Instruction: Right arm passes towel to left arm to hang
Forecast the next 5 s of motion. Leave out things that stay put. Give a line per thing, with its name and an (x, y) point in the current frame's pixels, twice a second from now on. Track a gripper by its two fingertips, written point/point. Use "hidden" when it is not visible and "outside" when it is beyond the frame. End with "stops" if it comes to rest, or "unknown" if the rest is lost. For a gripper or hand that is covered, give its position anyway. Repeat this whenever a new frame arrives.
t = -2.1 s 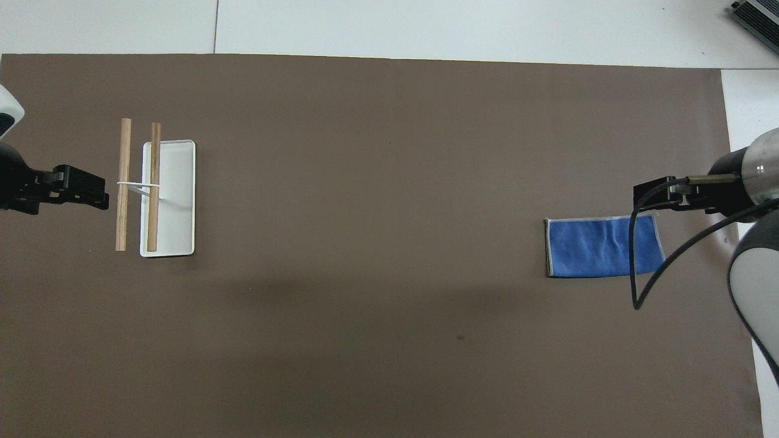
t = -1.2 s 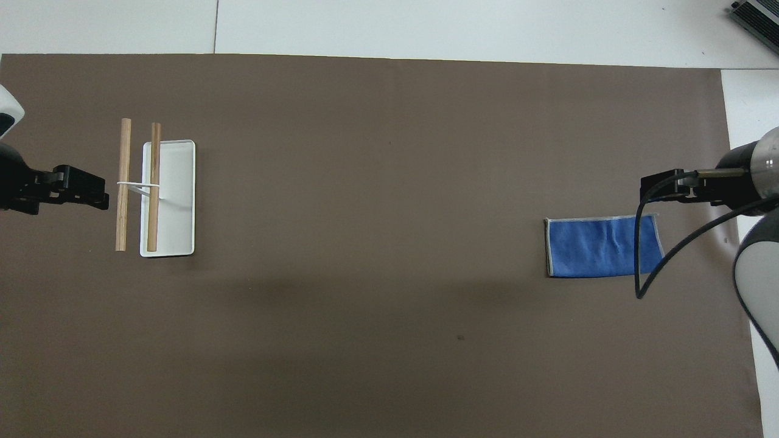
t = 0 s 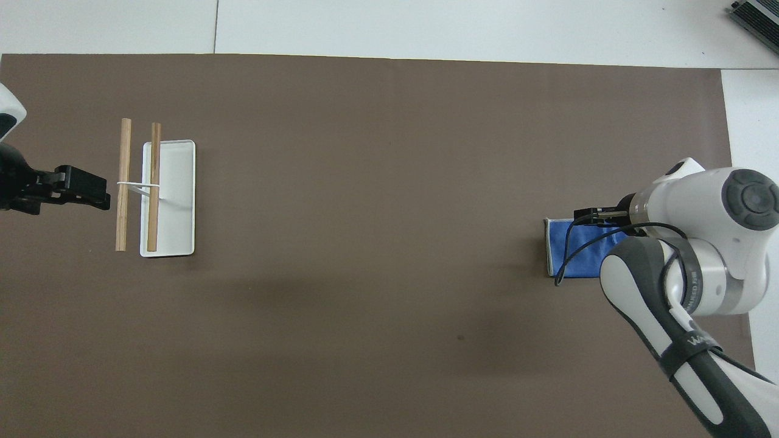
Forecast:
blue towel: (604, 247) (604, 247) (604, 247) (601, 244) (578, 241) (528, 234) (459, 231) (414, 232) (376, 229) (348, 227) (344, 226)
robot's left gripper: (103, 202)/(37, 207) (105, 202)/(39, 207) (106, 203)/(40, 207) (107, 205)/(41, 209) (107, 205)/(41, 210) (113, 207)/(47, 211) (169, 215)/(108, 223) (221, 199)/(175, 221) (267, 188)/(234, 226) (297, 205)/(266, 246) (300, 218)/(278, 268)
robot's right gripper: (625, 220)/(580, 220) (628, 232)/(586, 232) (622, 236)/(582, 237) (606, 235)/(593, 235) (591, 230)/(589, 230) (541, 218)/(539, 218) (477, 213)/(475, 213) (432, 216)/(430, 215) (396, 207)/(395, 206) (363, 208)/(362, 207) (363, 208)/(361, 207)

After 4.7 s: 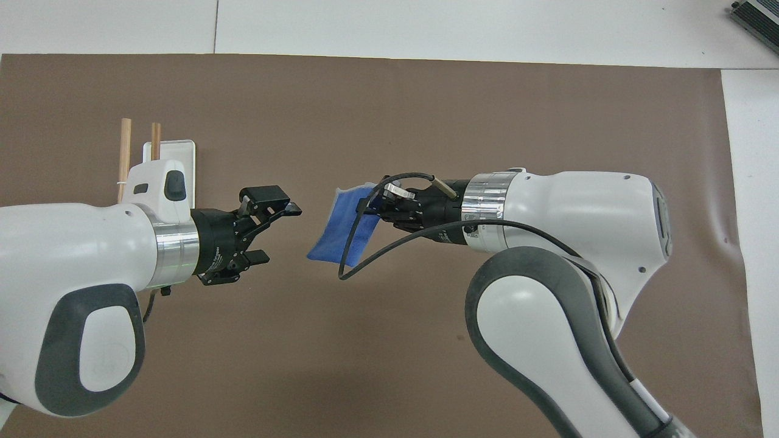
blue towel: (344, 226) (344, 226) (345, 226) (348, 225) (350, 231) (330, 233) (247, 217) (177, 201) (134, 188) (133, 187) (140, 190)
robot's left gripper: (295, 209)/(266, 252) (317, 220)/(301, 272) (334, 220)/(327, 264) (326, 219)/(324, 240) (327, 232)/(326, 233) (316, 226)/(316, 227) (217, 186)/(217, 187) (126, 178)/(126, 179) (58, 157)/(58, 158) (64, 163)/(64, 164) (73, 184)/(73, 185)
robot's right gripper: (363, 208)/(362, 207) (363, 209)/(361, 207) (363, 209)/(361, 207) (364, 208)/(363, 206) (367, 207)/(364, 205) (415, 214)/(383, 200) (548, 208)/(497, 198) (617, 194)/(557, 187) (678, 189)/(613, 178) (685, 204)/(620, 193) (691, 203)/(626, 195)

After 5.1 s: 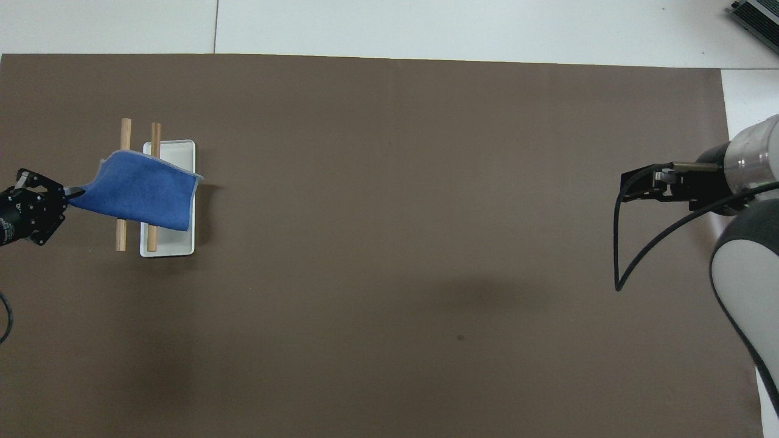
robot's left gripper: (78, 190)/(78, 191) (103, 209)/(103, 210) (115, 216)/(115, 218) (110, 206)/(108, 232) (82, 200)/(80, 224) (45, 179)/(31, 203) (92, 185)/(59, 201) (122, 209)/(83, 214) (106, 213)/(59, 208) (121, 194)/(54, 190) (127, 182)/(61, 183)

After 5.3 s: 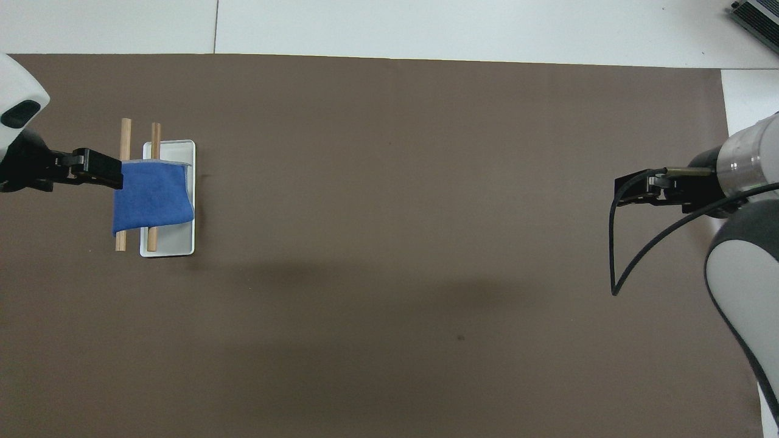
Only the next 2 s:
robot's left gripper: (117, 181)/(50, 184) (91, 180)/(24, 186) stops

